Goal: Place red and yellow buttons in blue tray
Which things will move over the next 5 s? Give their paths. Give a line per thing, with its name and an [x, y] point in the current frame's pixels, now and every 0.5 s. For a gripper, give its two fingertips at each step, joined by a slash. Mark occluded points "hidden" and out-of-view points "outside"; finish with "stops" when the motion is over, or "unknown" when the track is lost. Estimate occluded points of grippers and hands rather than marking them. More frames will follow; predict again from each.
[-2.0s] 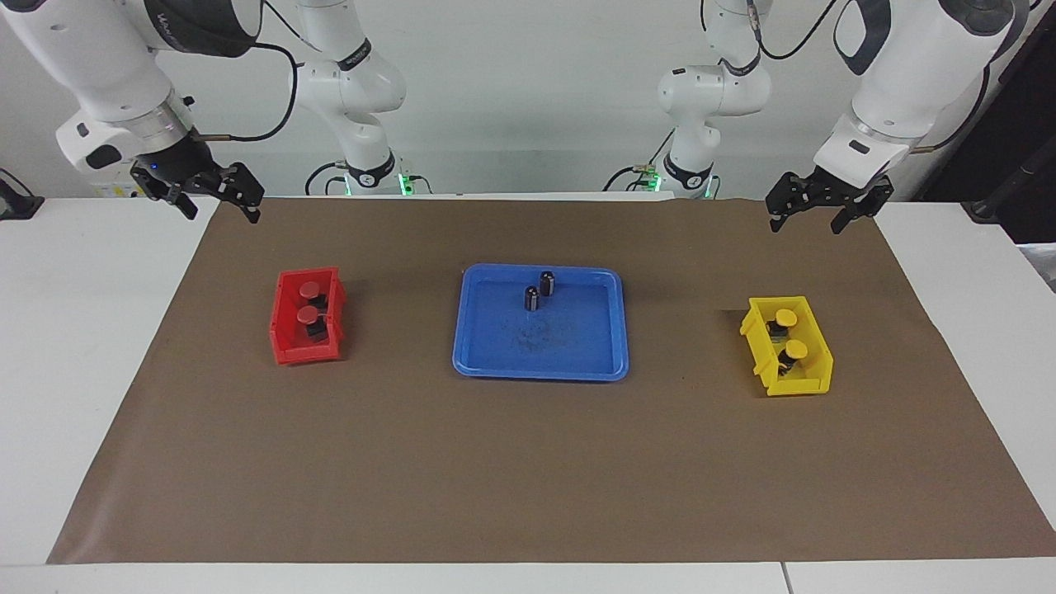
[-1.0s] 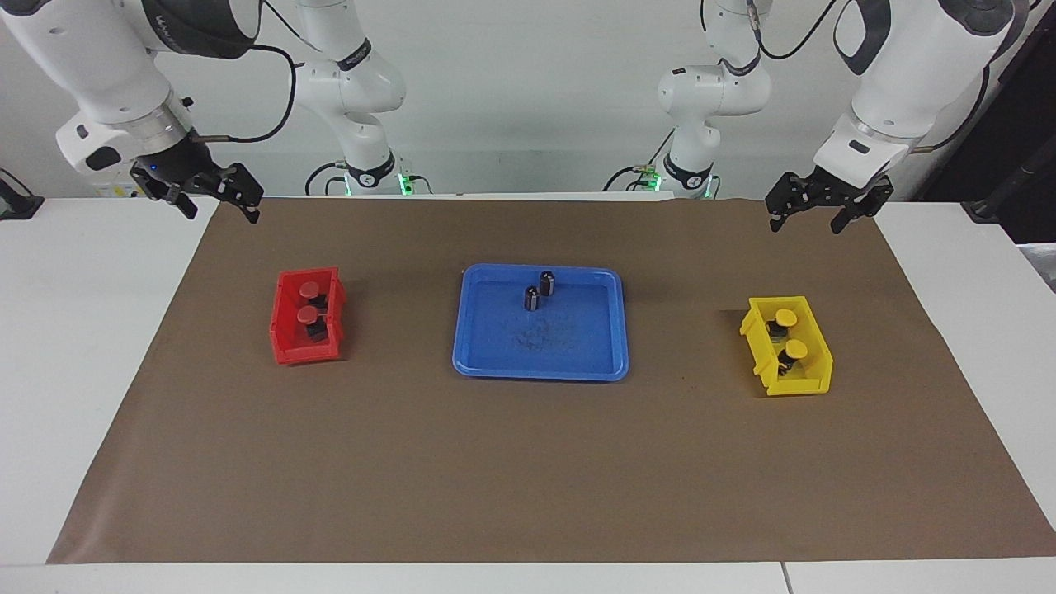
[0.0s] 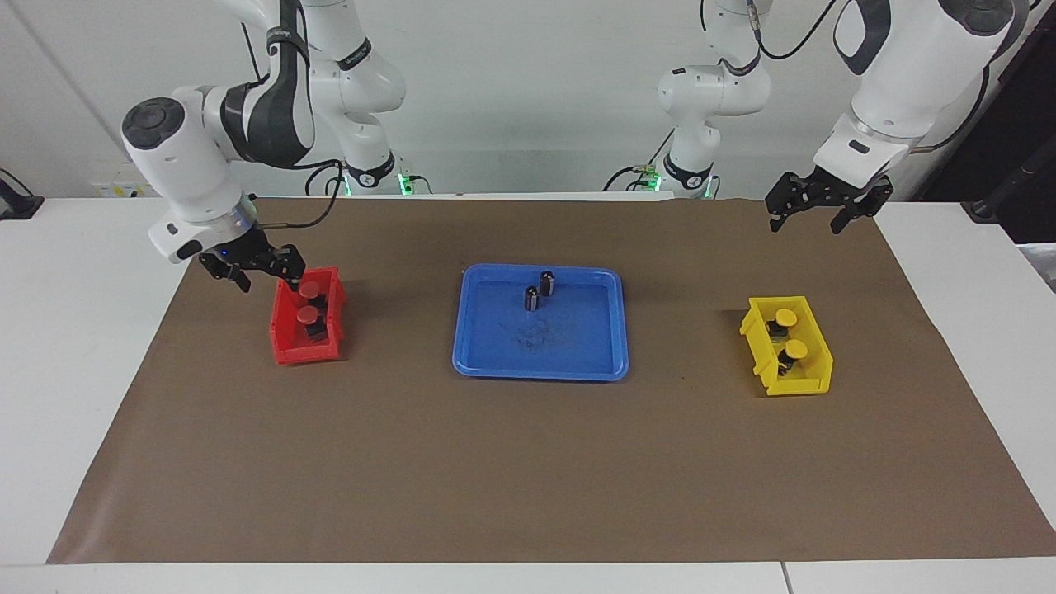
red push button: [312, 322] [312, 322] [312, 322] [312, 322] [312, 322] [312, 322] [322, 321] [408, 313] [497, 322] [539, 336] [536, 336]
robot's left gripper: [778, 227]/[835, 228] [778, 227]/[835, 228] [778, 227]/[835, 228] [778, 227]/[835, 228] [778, 227]/[835, 228] [778, 227]/[835, 228] [778, 227]/[835, 228] [778, 227]/[835, 228] [774, 218]/[829, 219] [782, 256]/[832, 254] [786, 311]/[822, 308]
robot's right gripper: [247, 287]/[293, 288] [271, 304]/[305, 304] [287, 312]/[318, 311] [292, 317]/[320, 315] [293, 317]/[321, 315] [297, 319]/[319, 316] [292, 312]/[313, 310] [359, 303]/[383, 302] [495, 315]/[517, 316] [529, 332]/[549, 334] [519, 330]/[545, 332]

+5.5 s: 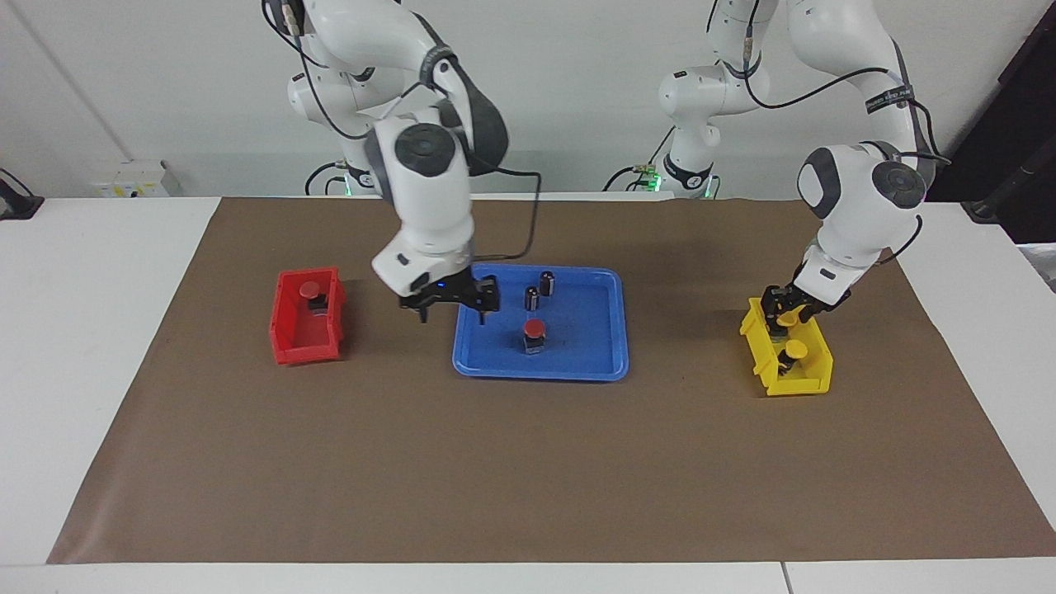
red push button: [314, 295] [314, 295] [314, 295] [314, 295] [314, 295] [311, 297] [304, 290] [329, 282] [393, 291] [442, 310] [479, 328]
yellow push button: [782, 323] [782, 323] [782, 323] [782, 323] [783, 321] [756, 297] [652, 315] [576, 328] stops
robot's left gripper: [771, 322]/[803, 319] [770, 321]/[801, 318] [772, 321]/[802, 318] [777, 322]/[807, 319] [778, 322]/[797, 321] [787, 278]/[810, 275] [623, 323]/[643, 319] [567, 327]/[586, 324] [563, 331]/[583, 327] [583, 302]/[624, 295] [746, 275]/[798, 278]
robot's right gripper: [430, 319]/[483, 322] [295, 291]/[344, 285] [295, 291]/[333, 284] [287, 295]/[322, 288] [291, 297]/[324, 290] [296, 296]/[317, 291] [290, 292]/[310, 288] [312, 276]/[334, 273] [377, 285]/[399, 284] [426, 303]/[448, 303] [467, 323]/[488, 323]

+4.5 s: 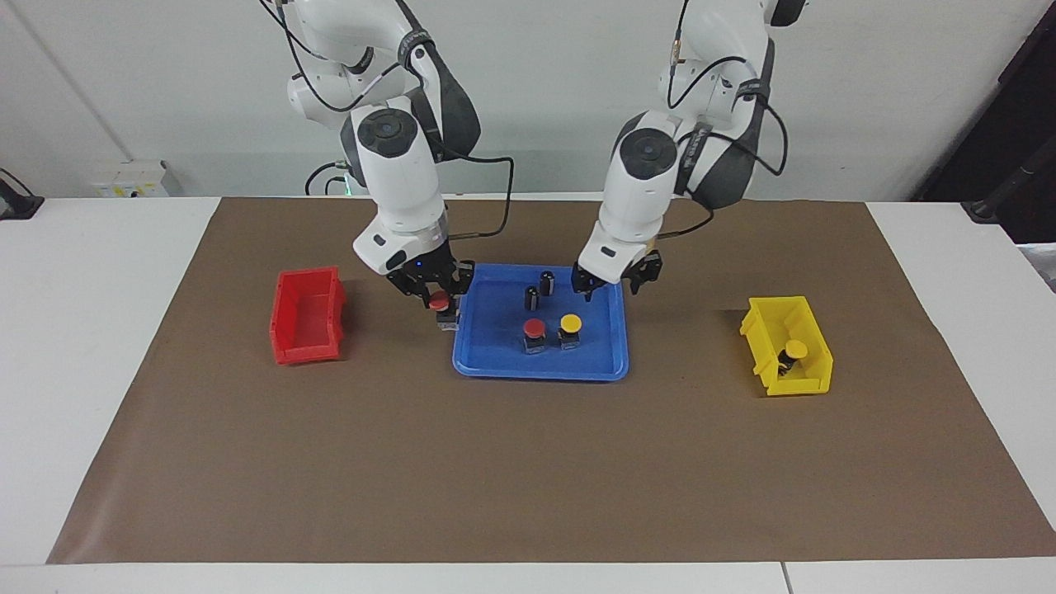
red push button: [444, 310] [480, 328] [486, 338] stops
yellow push button: [792, 355] [792, 355] [792, 355] [792, 355] [792, 355] [795, 350] [806, 336] [698, 326] [624, 325] [604, 328] [601, 329]
robot's left gripper: [587, 300]/[629, 293] [751, 273]/[803, 276] [789, 313]/[829, 314] [789, 348]/[823, 348] [784, 354]/[817, 354] [782, 353]/[813, 353] [801, 345]/[821, 344] [687, 319]/[708, 315] [612, 320]/[631, 317] [596, 325]/[615, 322] [593, 329]/[620, 324]
robot's right gripper: [427, 304]/[449, 304] [468, 323]/[489, 324] [474, 336]/[494, 336] [459, 334]/[503, 335] [373, 293]/[427, 302] [253, 237]/[311, 246] [165, 209]/[224, 214] [175, 204]/[234, 208] stops

